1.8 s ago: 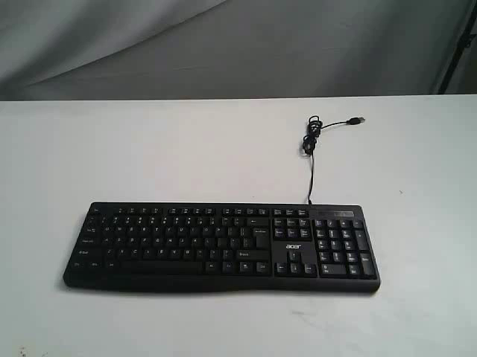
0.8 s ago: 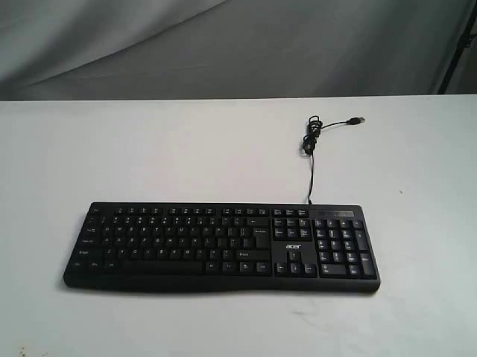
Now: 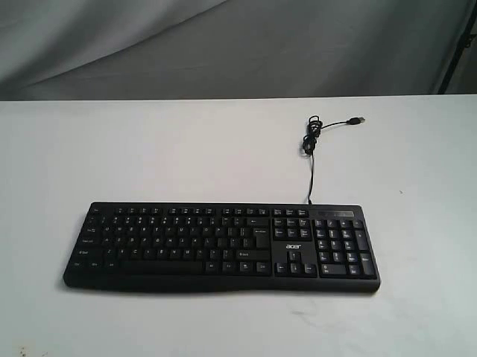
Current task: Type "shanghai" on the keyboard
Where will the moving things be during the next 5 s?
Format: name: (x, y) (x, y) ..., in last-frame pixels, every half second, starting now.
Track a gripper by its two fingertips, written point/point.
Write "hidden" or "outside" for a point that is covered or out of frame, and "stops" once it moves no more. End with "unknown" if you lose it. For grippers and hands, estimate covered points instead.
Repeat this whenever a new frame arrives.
robot's right gripper: outside outside outside outside outside outside outside (196, 67)/(196, 67) (156, 144)/(156, 144) (132, 188)/(132, 188) (103, 215)/(103, 215)

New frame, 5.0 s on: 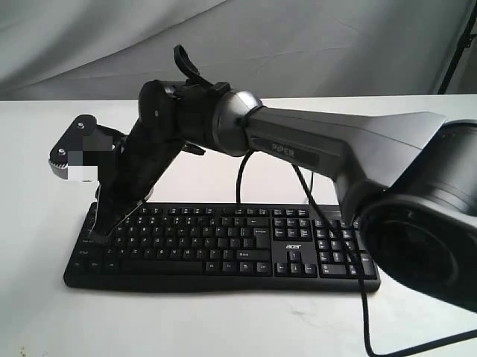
robot's right gripper: (103, 215)/(103, 215) (104, 228)/(104, 228) (111, 239)/(111, 239) (110, 245)/(110, 245) (110, 245)/(110, 245) (110, 246)/(110, 246) (114, 222)/(114, 222) (140, 226)/(140, 226) (162, 228)/(162, 228) (162, 240)/(162, 240) (164, 241)/(164, 241)

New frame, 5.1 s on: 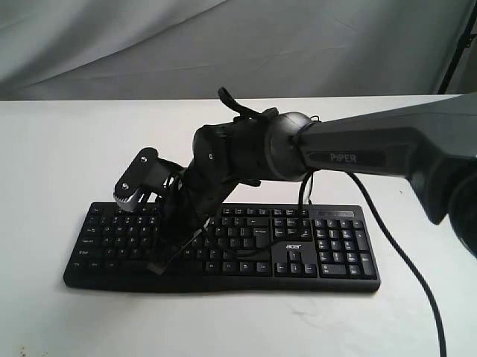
robot's right gripper: (163, 241)/(163, 241) (163, 244)/(163, 244) (154, 225)/(154, 225) (108, 225)/(108, 225) (96, 236)/(96, 236) (98, 239)/(98, 239) (98, 239)/(98, 239) (97, 244)/(97, 244) (105, 222)/(105, 222) (136, 234)/(136, 234) (152, 243)/(152, 243)

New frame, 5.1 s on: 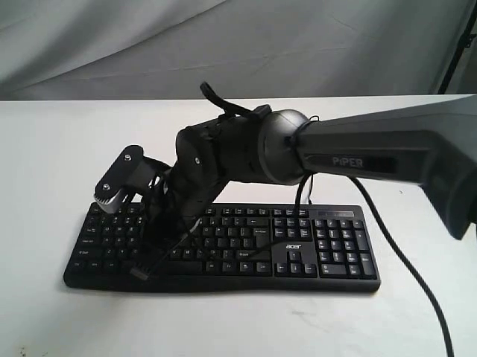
robot's right gripper: (153, 242)/(153, 242) (163, 247)/(163, 247) (165, 245)/(165, 245) (165, 247)/(165, 247) (167, 252)/(167, 252) (165, 247)/(165, 247) (159, 239)/(159, 239) (152, 238)/(152, 238) stops

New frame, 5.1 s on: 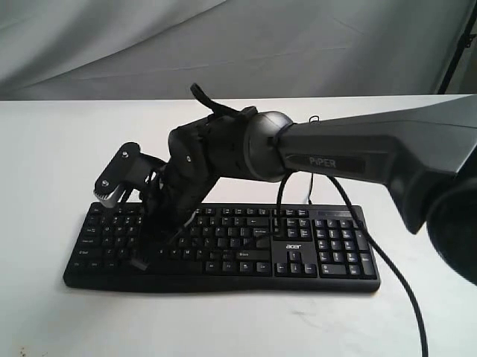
robot's right gripper: (152, 235)/(152, 235) (168, 232)/(168, 232) (165, 238)/(165, 238) (165, 241)/(165, 241) (164, 242)/(164, 242) (146, 222)/(146, 222) (108, 228)/(108, 228) (96, 233)/(96, 233) (98, 237)/(98, 237) stops

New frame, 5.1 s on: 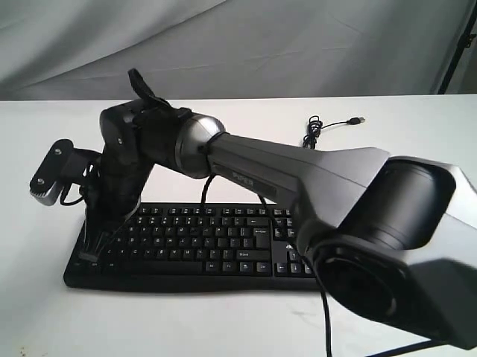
robot's right gripper: (100, 229)/(100, 229) (133, 216)/(133, 216) (173, 222)/(173, 222) (181, 222)/(181, 222) (184, 228)/(184, 228) (187, 228)/(187, 228) (189, 229)/(189, 229) (189, 231)/(189, 231) (187, 214)/(187, 214) (202, 173)/(202, 173) (304, 194)/(304, 194)

